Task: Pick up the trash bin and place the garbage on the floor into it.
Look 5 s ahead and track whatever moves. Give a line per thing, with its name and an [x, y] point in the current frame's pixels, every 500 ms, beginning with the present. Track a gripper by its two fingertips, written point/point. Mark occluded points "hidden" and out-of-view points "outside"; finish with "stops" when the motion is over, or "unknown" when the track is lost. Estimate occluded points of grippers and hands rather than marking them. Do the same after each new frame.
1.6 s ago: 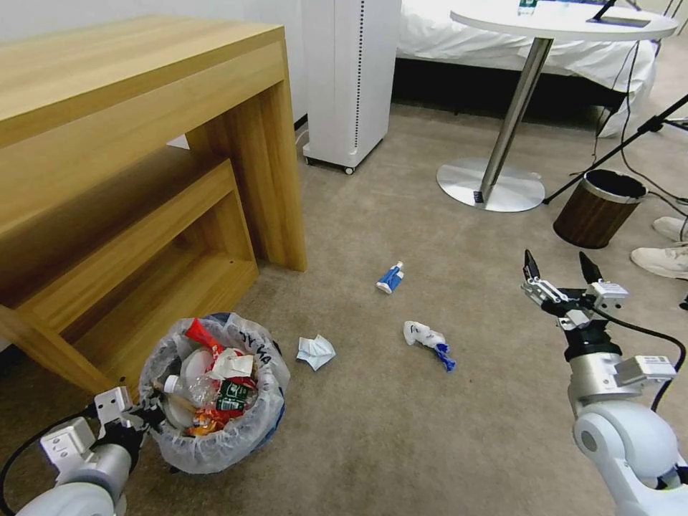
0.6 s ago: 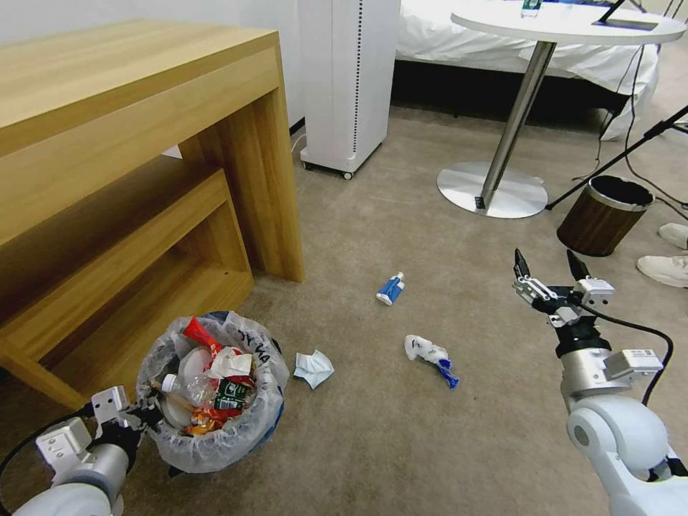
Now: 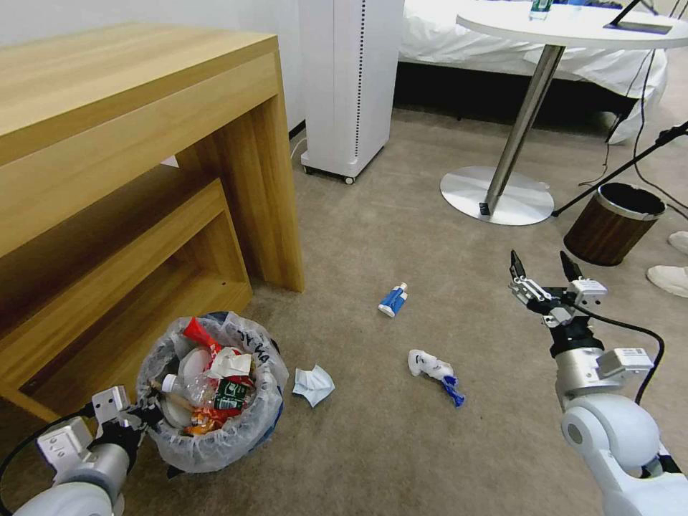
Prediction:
white and blue plastic wrapper: [435, 373] [438, 384] [441, 396] [441, 396] [441, 396] [441, 396] [441, 396] [441, 396] [441, 396] [424, 372] [335, 332]
light blue face mask: [313, 385] [312, 397] [312, 409] stops
blue and white carton: [393, 300] [395, 308] [396, 316] stops
robot's right gripper: [566, 254]/[517, 253] [559, 256]/[511, 255] [553, 259]/[501, 258] [529, 273]/[480, 272] [496, 366]/[455, 366] [482, 369]/[449, 383] [448, 364]/[424, 388] [445, 374]/[423, 398] [441, 380]/[428, 393] [428, 378]/[428, 378] [356, 304]/[356, 304]

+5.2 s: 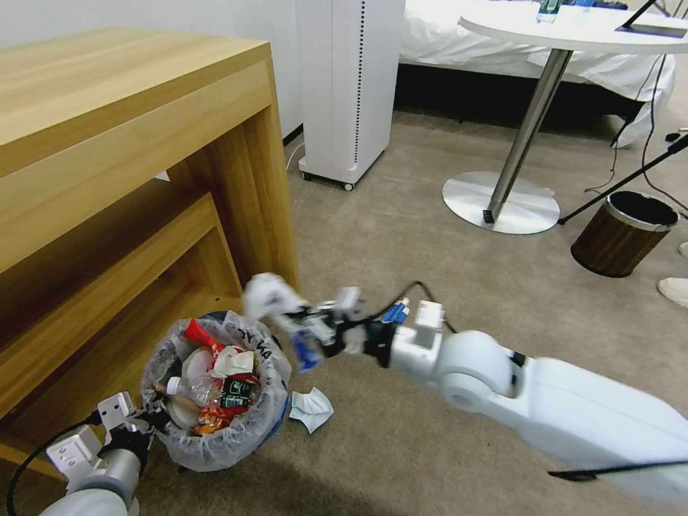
white and blue plastic wrapper: [284, 316] [231, 343] [201, 360] [204, 364] [207, 366] [210, 366] [212, 366] [211, 367] stops
robot's right gripper: [285, 306]/[285, 306] [213, 336]/[213, 336] [196, 353]/[196, 354] [205, 359]/[205, 359] [208, 362]/[205, 366] [224, 346]/[205, 375] [243, 341]/[215, 385] [230, 338]/[200, 386] [232, 323]/[201, 370] [263, 276]/[227, 316] [343, 303]/[307, 323]

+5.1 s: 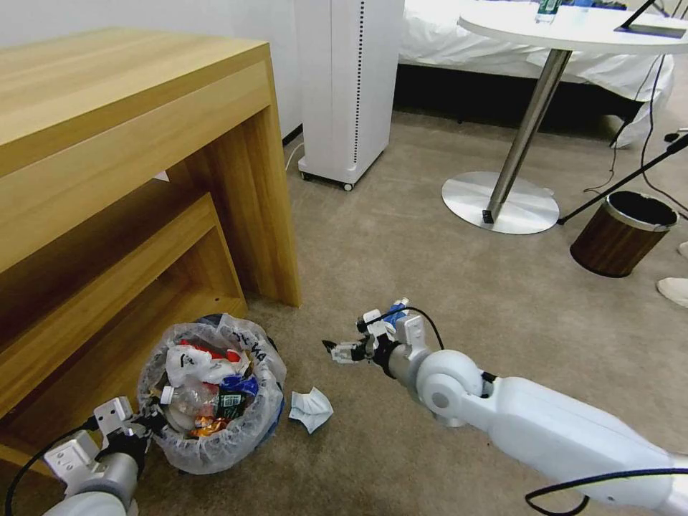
light blue face mask: [312, 409] [312, 409] [312, 409] [312, 409] [312, 409] [312, 410] [313, 407] [295, 377] [262, 332] [230, 350] [224, 367]
robot's right gripper: [357, 319]/[321, 335] [363, 369]/[328, 378] [334, 387]/[299, 399] [334, 398]/[302, 411] [331, 396]/[307, 407] [327, 401]/[311, 409] [320, 404]/[318, 405] [337, 382]/[337, 382] [303, 319]/[302, 319] [229, 341]/[229, 342] [229, 354]/[229, 354]

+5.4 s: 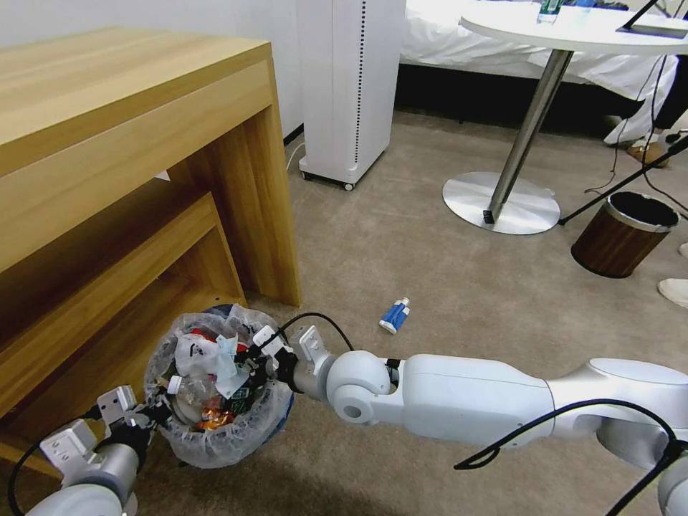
trash bin with plastic liner: [219, 386] [219, 386] [218, 388] [218, 389] [219, 392] [221, 396] stops
white and blue plastic wrapper: [214, 361] [214, 362] [214, 363] [214, 364] [216, 366] [218, 369] stops
light blue face mask: [230, 367] [224, 364] [225, 365] [226, 367] [228, 370] [230, 374] stops
blue and white carton: [396, 316] [396, 316] [396, 316] [396, 316] [392, 316] [385, 315] [378, 314] [359, 313] [356, 314] [356, 327] [357, 350]
robot's right gripper: [236, 357]/[235, 358] [249, 340]/[226, 360] [263, 322]/[225, 355] [262, 274]/[221, 306] [368, 204]/[326, 221] [520, 202]/[469, 206] [547, 230]/[493, 232] [549, 238]/[497, 239] [547, 245]/[495, 246] [544, 249]/[492, 250] [538, 249]/[487, 251]

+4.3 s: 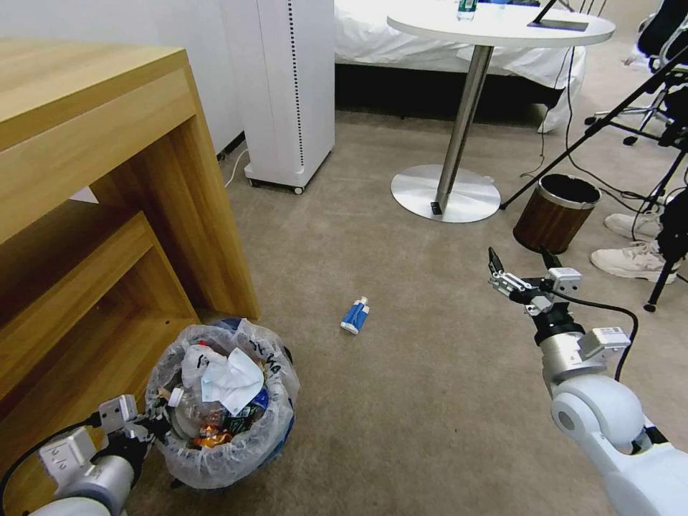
blue and white carton: [356, 316] [357, 339] [358, 362] [358, 369] [359, 373] [359, 374] [359, 374] [360, 374] [363, 374] [343, 338] [297, 289]
robot's right gripper: [545, 248]/[493, 249] [541, 249]/[490, 251] [533, 249]/[482, 251] [522, 251]/[473, 255] [486, 280]/[445, 274] [401, 342]/[366, 331] [378, 362]/[345, 352] [374, 376]/[346, 370] [370, 373]/[361, 372] [372, 351]/[372, 351] [292, 283]/[292, 283]

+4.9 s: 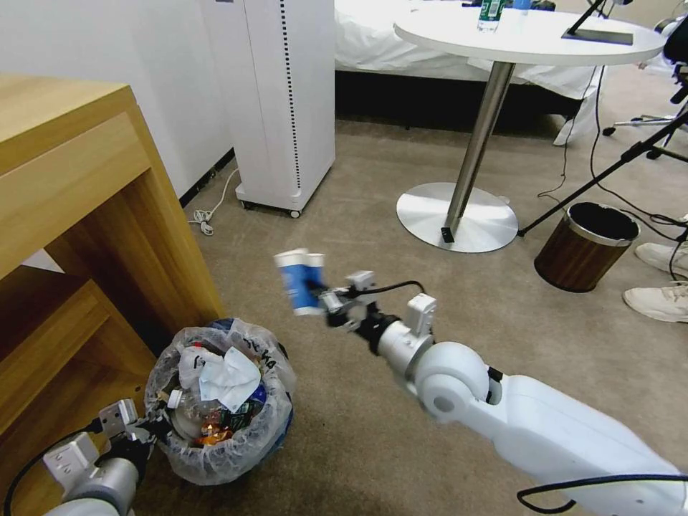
trash bin with plastic liner: [220, 401] [221, 400] [223, 400] [224, 399] [224, 396] [223, 397] [217, 411] [222, 430] stops
light blue face mask: [229, 379] [228, 384] [228, 389] [227, 393] [228, 392] [226, 393] [223, 407] [228, 427] stops
blue and white carton: [303, 282] [272, 316] [241, 350] [210, 385] [220, 386] [220, 386] [217, 399] [222, 418] stops
robot's left gripper: [166, 402]/[167, 402] [167, 399]/[168, 399] [168, 397]/[168, 397] [170, 395]/[171, 395] [172, 393]/[173, 393] [172, 394]/[173, 394] [164, 407]/[164, 406] [165, 421]/[165, 421] [174, 439]/[174, 439] [165, 435]/[181, 425] [128, 420]/[176, 400]
robot's right gripper: [320, 280]/[320, 280] [226, 349]/[226, 349] [214, 373]/[213, 373] [216, 387]/[216, 388] [228, 385]/[223, 389] [239, 363]/[208, 387] [256, 295]/[206, 325] [319, 204]/[268, 217] [359, 199]/[312, 204] [362, 208]/[316, 213] [393, 192]/[347, 195]

